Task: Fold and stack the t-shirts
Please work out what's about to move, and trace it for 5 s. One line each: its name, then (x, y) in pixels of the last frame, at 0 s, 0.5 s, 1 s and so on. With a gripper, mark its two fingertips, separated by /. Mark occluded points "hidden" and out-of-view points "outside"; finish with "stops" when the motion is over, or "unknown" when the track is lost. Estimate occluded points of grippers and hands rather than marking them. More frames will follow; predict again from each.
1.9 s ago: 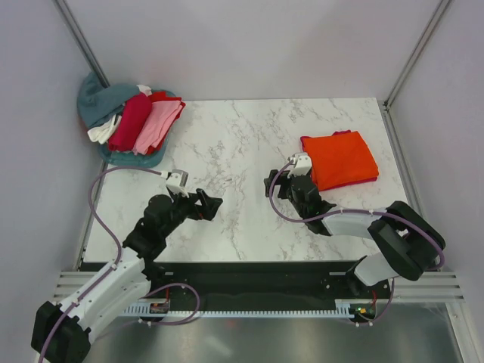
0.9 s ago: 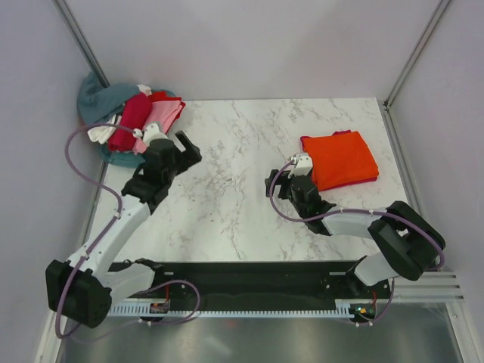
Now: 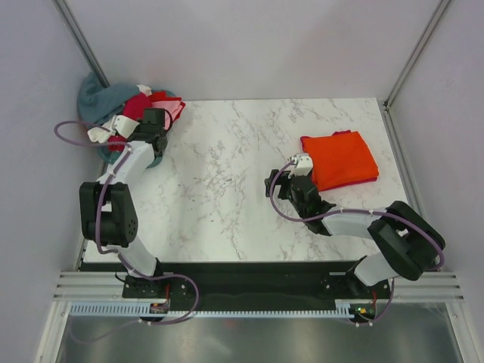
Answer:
pink t-shirt: (157, 126) (157, 126) (158, 125) (164, 130) (180, 171) (221, 171) (235, 148) (217, 161) (212, 163) (209, 165) (199, 170)
folded orange and magenta t-shirt stack: (340, 160) (340, 160) (340, 160) (340, 160) (340, 160) (340, 160) (341, 160) (344, 160) (357, 157) (363, 155) (363, 155)
robot's left gripper: (150, 149)/(155, 135) (147, 143)/(152, 130) (150, 136)/(150, 136) (130, 103)/(130, 103) (150, 84)/(150, 84) (226, 88)/(226, 88) (181, 79)/(181, 79) (187, 85)/(187, 85) (185, 85)/(185, 85) (180, 88)/(180, 88) (159, 97)/(159, 97)
robot's right gripper: (265, 180)/(287, 178) (265, 181)/(287, 179) (266, 182)/(287, 180) (266, 182)/(288, 180) (266, 182)/(288, 180) (272, 179)/(292, 179) (283, 163)/(301, 167) (294, 164)/(308, 169) (312, 159)/(326, 165) (277, 161)/(294, 163) (250, 196)/(264, 194)

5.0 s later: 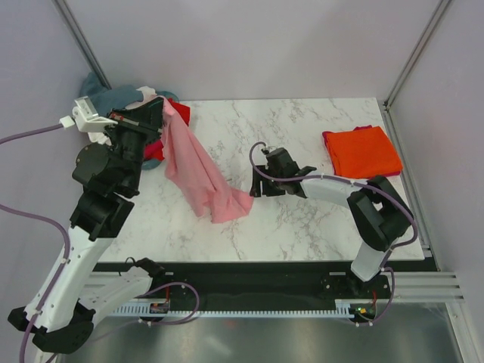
pink t-shirt: (200, 170) (201, 169) (225, 159) (231, 167) (226, 181) (233, 181) (239, 182) stops
robot's left gripper: (160, 97)/(160, 97) (154, 97)/(154, 97) (167, 100)/(167, 100) (158, 109)/(158, 109) (151, 121)/(151, 121) (194, 142)/(194, 142) (203, 138)/(215, 128) (190, 179)/(201, 172) (195, 225)/(205, 219) (192, 235)/(201, 229) (199, 230)/(199, 230)
robot's right gripper: (251, 194)/(265, 193) (247, 200)/(250, 199) (291, 150)/(291, 150) (333, 151)/(333, 151) (338, 153)/(338, 153) (320, 162)/(320, 162) (317, 163)/(335, 171) (325, 179)/(341, 186) (327, 184)/(341, 191) (328, 190)/(343, 197) (328, 192)/(342, 200)

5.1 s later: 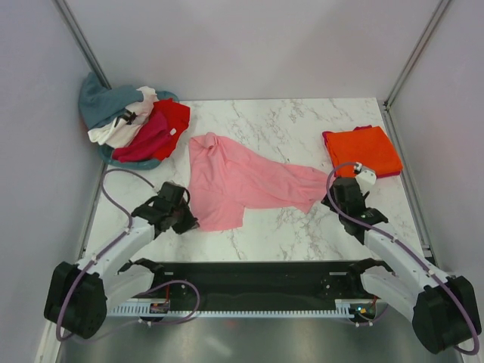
pink t-shirt: (242, 181) (243, 178) (241, 180) (239, 180) (240, 180) (243, 181) (243, 181) (243, 181) (242, 180) (240, 177) (236, 172)
robot's left gripper: (197, 224)/(197, 224) (187, 195)/(187, 195) (178, 188)/(178, 188) (173, 184)/(173, 184) (170, 179)/(170, 179) (170, 176)/(170, 176) (171, 173)/(171, 173) (173, 171)/(173, 171) (172, 166)/(172, 166) (167, 158)/(167, 158) (163, 157)/(163, 157)
robot's right gripper: (327, 195)/(342, 203) (326, 198)/(340, 206) (321, 199)/(336, 206) (324, 194)/(325, 194) (319, 168)/(321, 169) (306, 159)/(318, 163) (260, 196)/(274, 192) (227, 209)/(240, 196) (221, 201)/(232, 190) (263, 193)/(271, 189) (313, 182)/(322, 183)

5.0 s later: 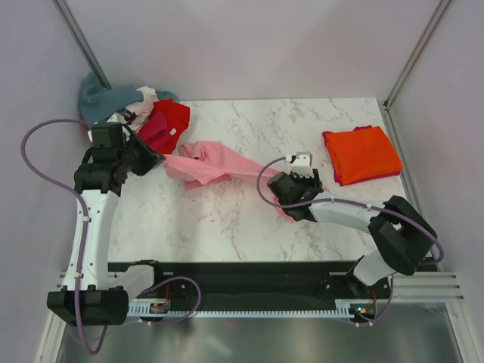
pink t-shirt: (236, 172) (236, 175) (238, 178) (239, 180) (239, 181) (239, 181) (240, 180) (240, 177) (234, 134) (185, 157) (233, 173)
robot's left gripper: (163, 157)/(163, 157) (163, 157)/(163, 157) (161, 157)/(161, 157) (164, 166)/(164, 166) (165, 170)/(165, 170) (164, 170)/(164, 170) (164, 170)/(164, 170) (161, 162)/(161, 162) (128, 80)/(128, 80) (71, 96)/(71, 96) (156, 101)/(156, 101)
robot's right gripper: (312, 182)/(321, 183) (324, 184)/(334, 185) (324, 185)/(333, 187) (314, 184)/(324, 188) (315, 192)/(323, 196) (318, 192)/(318, 192) (329, 183)/(329, 183) (332, 181)/(332, 181) (341, 96)/(341, 96) (396, 110)/(396, 110) (337, 109)/(337, 109)

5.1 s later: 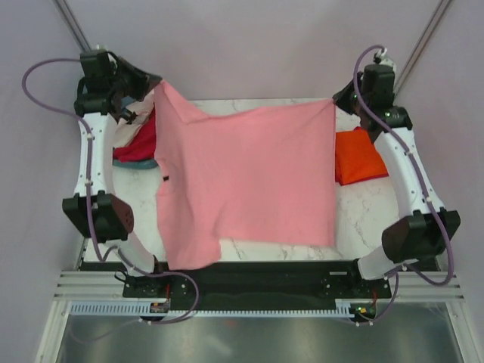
pink t-shirt: (242, 175) (223, 81) (248, 131) (255, 156) (256, 167) (256, 169) (256, 163) (255, 159) stops
robot's left gripper: (160, 78)/(160, 78) (154, 29)/(154, 29) (181, 139)/(181, 139) (184, 192)/(184, 192) (177, 207)/(177, 207) (176, 212)/(176, 212) (169, 173)/(169, 173) (174, 152)/(174, 152) (178, 144)/(178, 144) (177, 140)/(180, 136) (165, 150)/(173, 138)
robot's right gripper: (336, 96)/(336, 96) (343, 66)/(343, 66) (331, 148)/(331, 148) (334, 190)/(334, 190) (340, 202)/(340, 202) (335, 210)/(335, 210) (337, 181)/(337, 181) (334, 168)/(334, 168) (333, 161)/(333, 161) (327, 153)/(333, 159) (329, 171)/(336, 177)

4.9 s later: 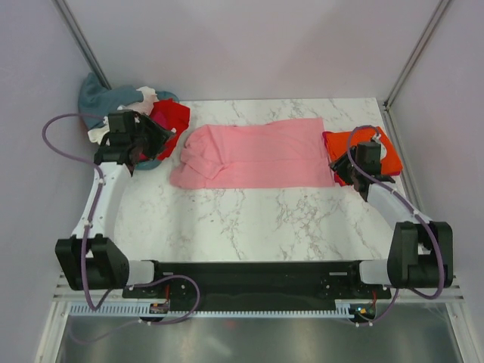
pink t-shirt: (256, 155) (256, 155) (256, 155) (256, 159) (258, 169) (258, 169) (257, 171) (256, 176) stops
robot's left gripper: (166, 146)/(174, 134) (166, 178)/(173, 168) (167, 186)/(173, 177) (174, 199)/(178, 191) (174, 202)/(180, 191) (176, 188)/(180, 180) (171, 180)/(171, 180) (158, 203)/(163, 192) (173, 203)/(177, 196) (172, 203)/(175, 197) (173, 196)/(173, 196)
robot's right gripper: (330, 165)/(337, 171) (327, 184)/(332, 191) (328, 184)/(328, 184) (331, 191)/(331, 191) (331, 210)/(331, 210) (332, 210)/(332, 210) (332, 211)/(332, 211) stops

